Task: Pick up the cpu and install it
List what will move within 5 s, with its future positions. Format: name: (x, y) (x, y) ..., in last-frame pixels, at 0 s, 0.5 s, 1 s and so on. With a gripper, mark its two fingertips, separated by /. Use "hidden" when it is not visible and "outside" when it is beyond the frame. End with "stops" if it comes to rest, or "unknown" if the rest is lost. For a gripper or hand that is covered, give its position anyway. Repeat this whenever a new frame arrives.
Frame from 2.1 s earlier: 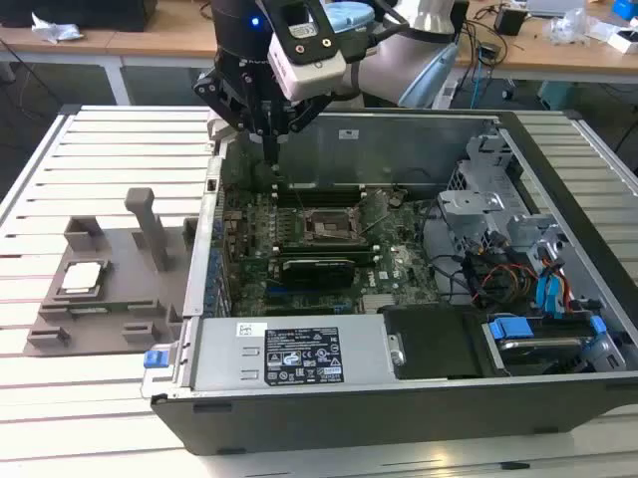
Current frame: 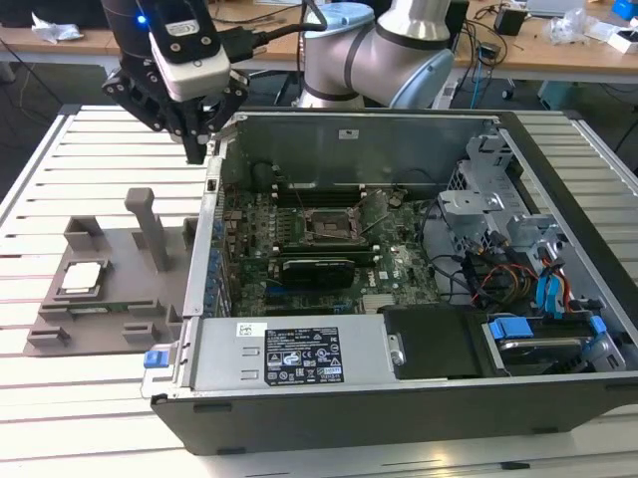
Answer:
gripper: (205, 161)/(205, 161) (187, 162)/(187, 162) (173, 162)/(173, 162) (160, 162)/(160, 162) (148, 162)/(147, 162) (135, 162)/(135, 162) (119, 163)/(119, 163) (105, 163)/(104, 163) (95, 163)/(94, 163) (85, 164)/(85, 163) (75, 164)/(75, 164)

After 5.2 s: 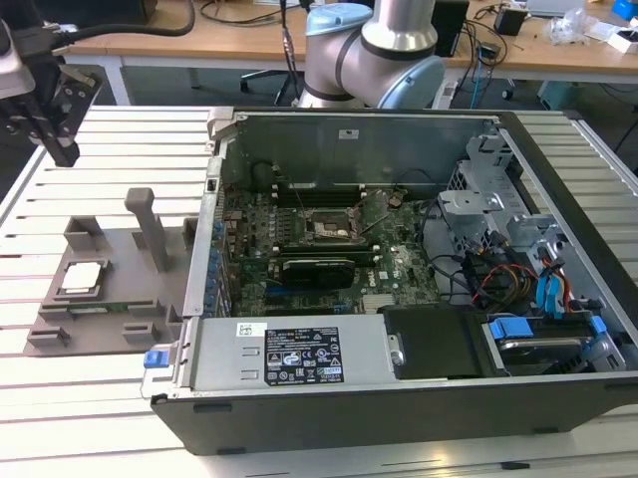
gripper: (70, 164)/(70, 164) (60, 164)/(59, 164) (51, 165)/(50, 165) (40, 165)/(39, 165) (36, 165)/(36, 165) (35, 165)/(34, 165) (34, 165)/(34, 165) (34, 165)/(33, 165) (33, 165)/(33, 165) (43, 165)/(23, 165) (58, 163)/(3, 161)

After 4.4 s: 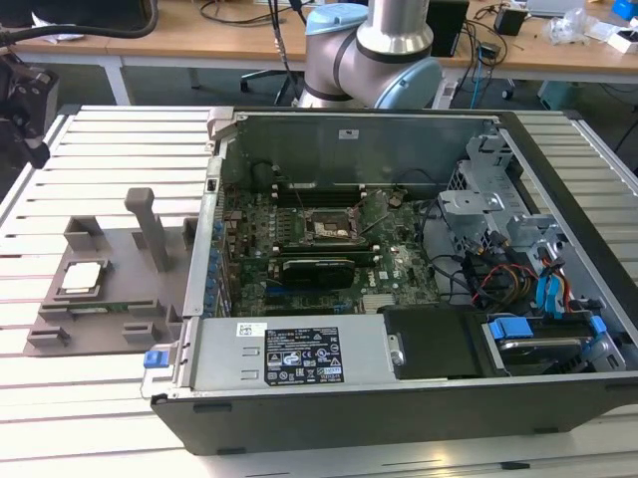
gripper: (40, 165)/(26, 165) (56, 163)/(6, 162) (57, 164)/(1, 163) (56, 165)/(1, 164) (58, 168)/(3, 167) (59, 171)/(4, 170) (62, 176)/(8, 175) (65, 182)/(12, 181) (67, 186)/(14, 185) (70, 190)/(17, 189) (72, 194)/(20, 193)

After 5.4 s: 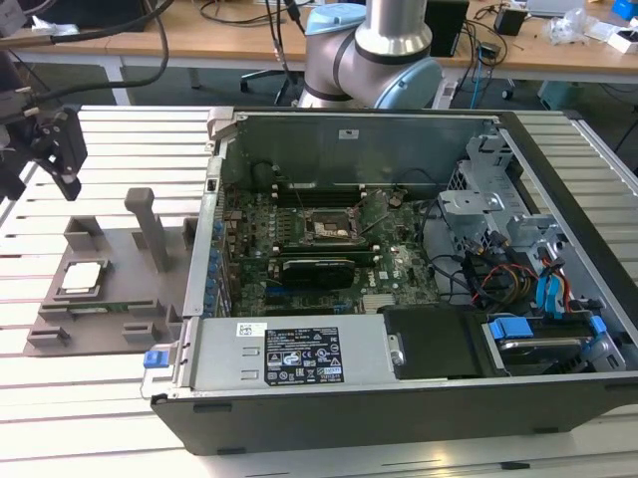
gripper: (74, 197)/(22, 196) (75, 200)/(24, 199) (77, 203)/(26, 202) (79, 206)/(29, 205) (80, 209)/(31, 208) (83, 212)/(33, 212) (84, 215)/(35, 215) (86, 219)/(38, 218) (88, 222)/(40, 222) (90, 225)/(42, 224) (92, 228)/(44, 227)

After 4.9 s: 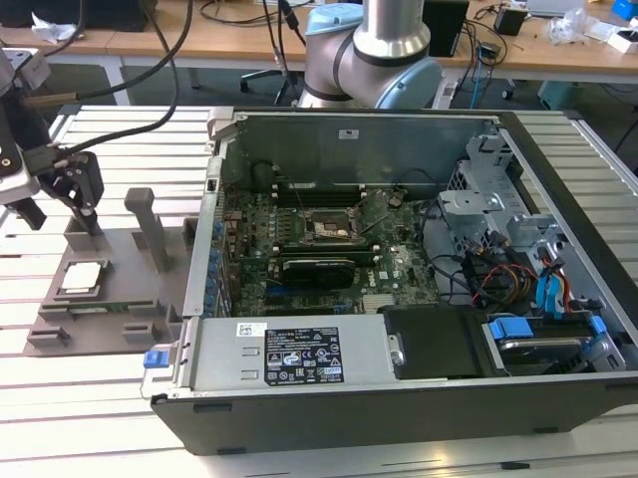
gripper: (91, 227)/(44, 227) (93, 231)/(46, 230) (96, 236)/(50, 235) (97, 241)/(51, 241) (97, 244)/(50, 245) (94, 249)/(48, 250) (95, 253)/(50, 254) (97, 256)/(52, 257) (98, 258)/(53, 259) (99, 261)/(55, 262) (100, 263)/(57, 264)

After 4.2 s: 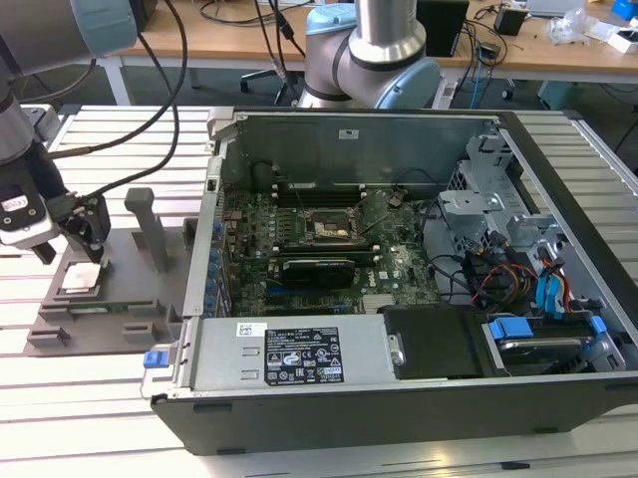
gripper: (98, 259)/(54, 261) (100, 262)/(56, 263) (101, 264)/(58, 265) (103, 268)/(60, 269) (105, 272)/(63, 273) (103, 274)/(61, 276) (104, 276)/(62, 278) (106, 278)/(64, 280) stops

